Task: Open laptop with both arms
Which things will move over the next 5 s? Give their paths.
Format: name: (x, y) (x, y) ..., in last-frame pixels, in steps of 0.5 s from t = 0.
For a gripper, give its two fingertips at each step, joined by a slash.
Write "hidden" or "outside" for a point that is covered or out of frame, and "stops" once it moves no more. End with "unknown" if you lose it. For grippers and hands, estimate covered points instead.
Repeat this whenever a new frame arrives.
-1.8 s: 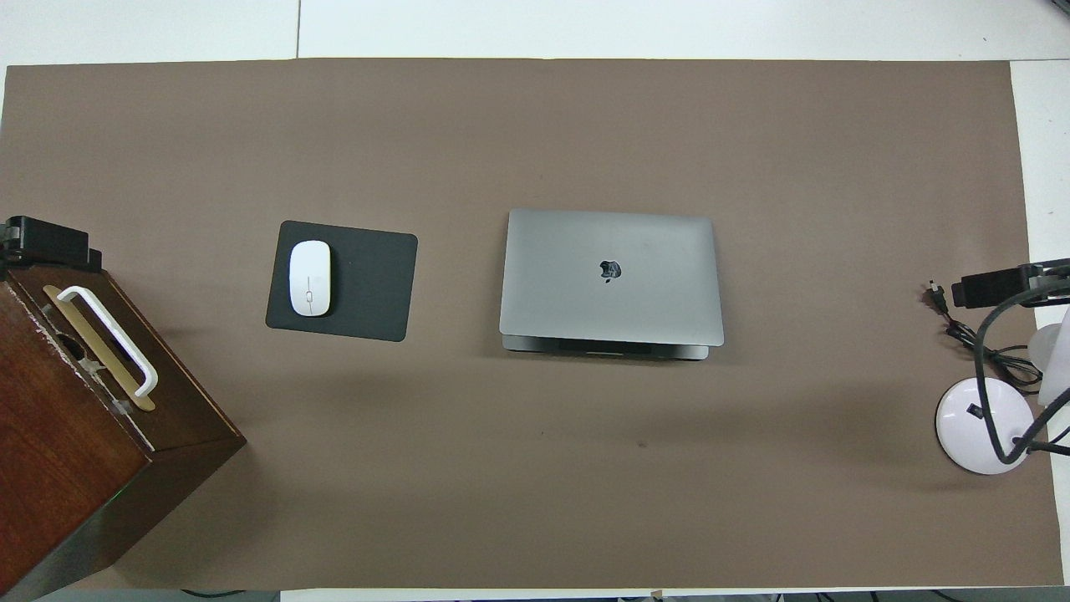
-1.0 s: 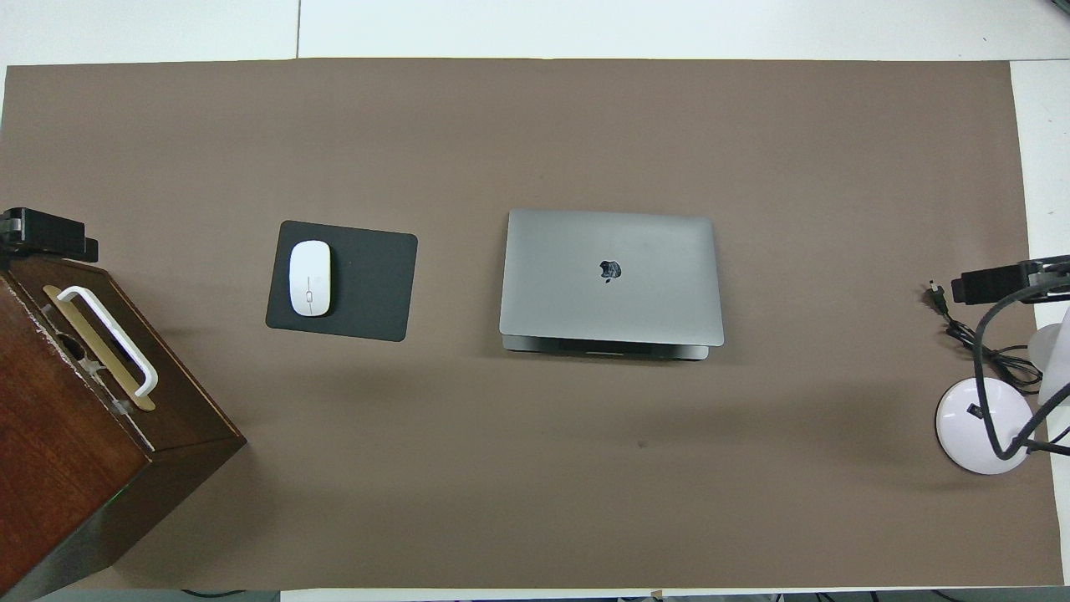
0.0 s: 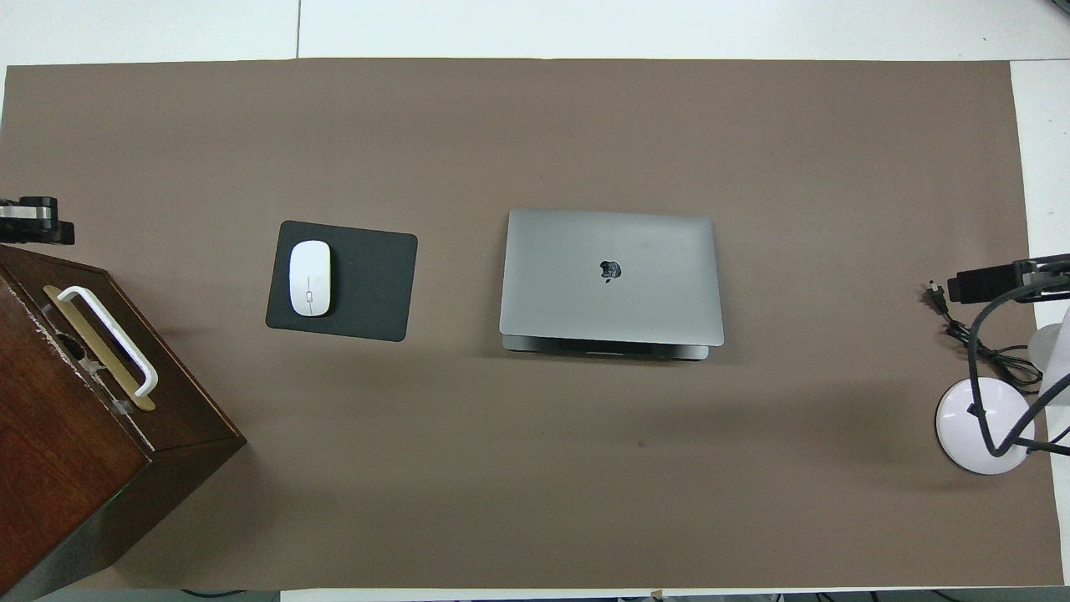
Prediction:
robot's left gripper: (63, 232)/(62, 232) (119, 223)/(118, 223) (193, 260)/(192, 260) (266, 297)/(266, 297) (348, 319)/(348, 319) (399, 333)/(398, 333) (441, 337)/(441, 337) (470, 348)/(469, 347) (487, 339)/(486, 339) (503, 327)/(502, 327) (516, 324)/(515, 324)
robot's right gripper: (1051, 281)/(958, 289) (1044, 269)/(952, 278) (1028, 213)/(940, 223) (873, 198)/(802, 199) (761, 228)/(700, 218) (678, 270)/(622, 253) (638, 305)/(587, 284) (624, 340)/(575, 321) (622, 352)/(575, 333) (615, 368)/(568, 348) (613, 373)/(566, 353)

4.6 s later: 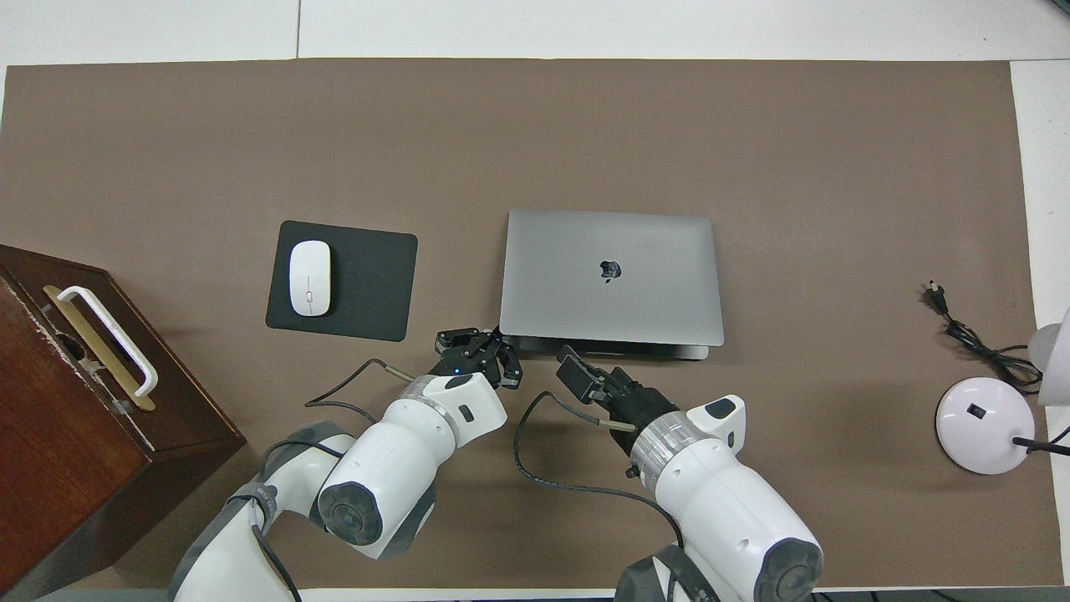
robot's right gripper: (612, 371)/(564, 351) (614, 370)/(567, 350) (627, 358)/(580, 336) (627, 357)/(581, 335) (624, 350)/(577, 327) (629, 334)/(582, 311) (613, 351)/(565, 328) (625, 346)/(577, 323) (628, 331)/(579, 307) (622, 328)/(573, 303) (619, 314)/(567, 288)

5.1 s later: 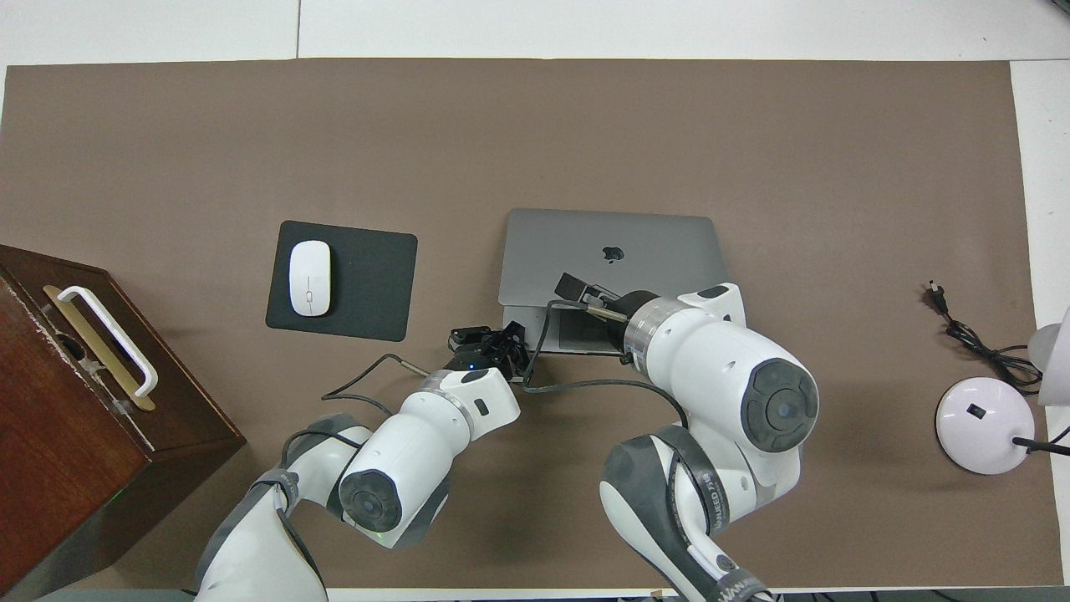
silver laptop: (612, 283) (612, 283) (612, 283) (610, 283) (610, 281) (611, 275) (612, 266) stops
robot's right gripper: (620, 308)/(567, 283) (622, 295)/(568, 270) (628, 274)/(569, 250) (657, 242)/(595, 221) (679, 222)/(613, 204) (695, 206)/(628, 192) (709, 188)/(641, 177) (723, 180)/(655, 171) (732, 182)/(664, 175) (758, 192)/(689, 191) (827, 218)/(754, 223)

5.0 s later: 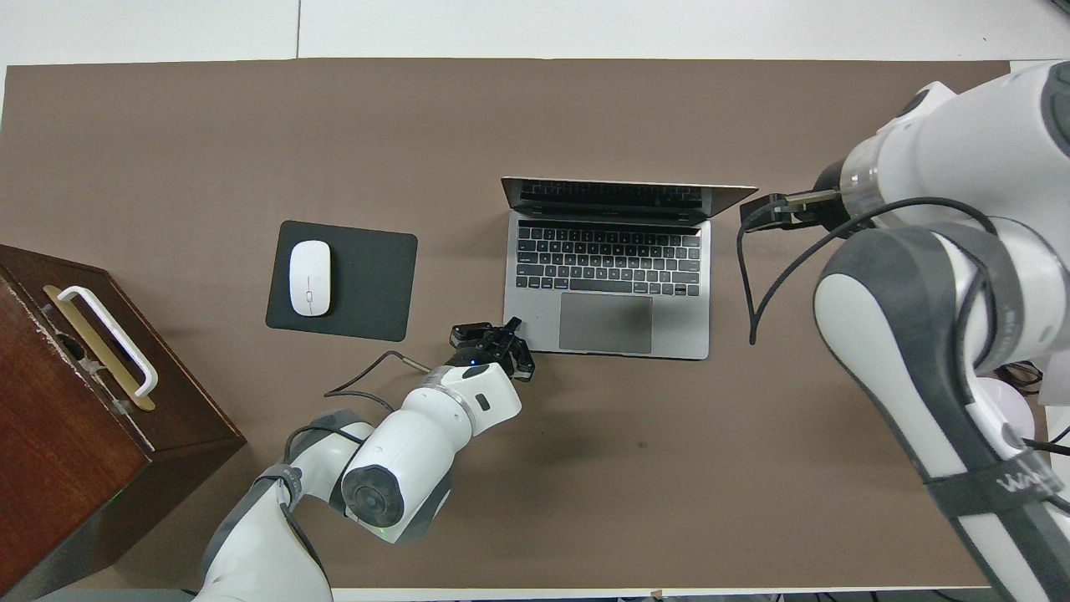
robot's left gripper: (518, 320)/(517, 320) (517, 316)/(516, 316) (514, 307)/(513, 307) (513, 297)/(513, 297) (491, 290)/(490, 290) (437, 280)/(436, 280) (310, 272)/(310, 272) (240, 272)/(201, 269) (122, 254)/(35, 264) (48, 251)/outside (78, 252)/outside
robot's right gripper: (825, 218)/(752, 223) (949, 241)/(871, 252) (1068, 257)/(980, 269) (1034, 246)/(941, 255) (1047, 240)/(952, 248) (1044, 240)/(950, 248) (1039, 242)/(946, 249) (1039, 239)/(945, 246) (1033, 242)/(941, 253) stops

